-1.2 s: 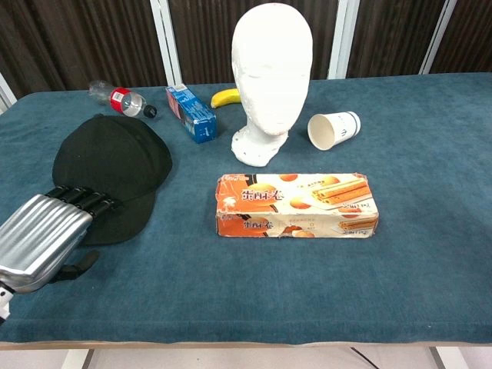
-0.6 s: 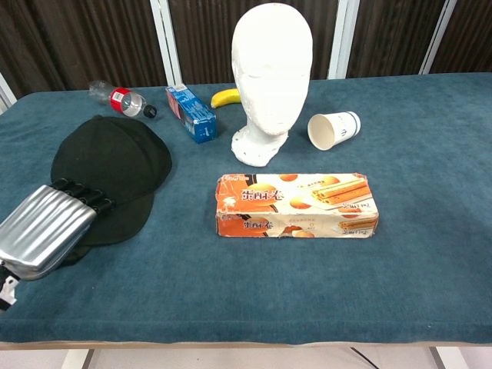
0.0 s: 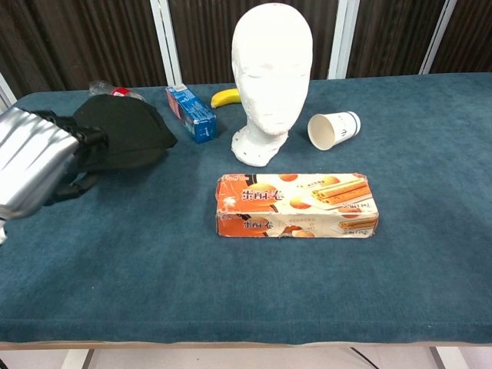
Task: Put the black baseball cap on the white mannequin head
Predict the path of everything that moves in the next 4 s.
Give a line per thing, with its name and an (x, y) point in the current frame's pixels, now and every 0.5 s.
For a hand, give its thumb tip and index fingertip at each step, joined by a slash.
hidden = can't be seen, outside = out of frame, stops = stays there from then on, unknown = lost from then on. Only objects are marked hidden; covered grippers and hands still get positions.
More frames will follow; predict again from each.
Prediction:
black baseball cap: (115, 135) (83, 71) hidden (207, 0) (252, 0) (274, 14) (274, 40) (273, 48) (273, 48)
five-fingered robot hand: (98, 174)/(105, 143) (37, 92)/(46, 48) outside outside outside (263, 37)/(289, 13) (258, 75)/(300, 21) (187, 108)/(235, 19) (101, 138)/(121, 42)

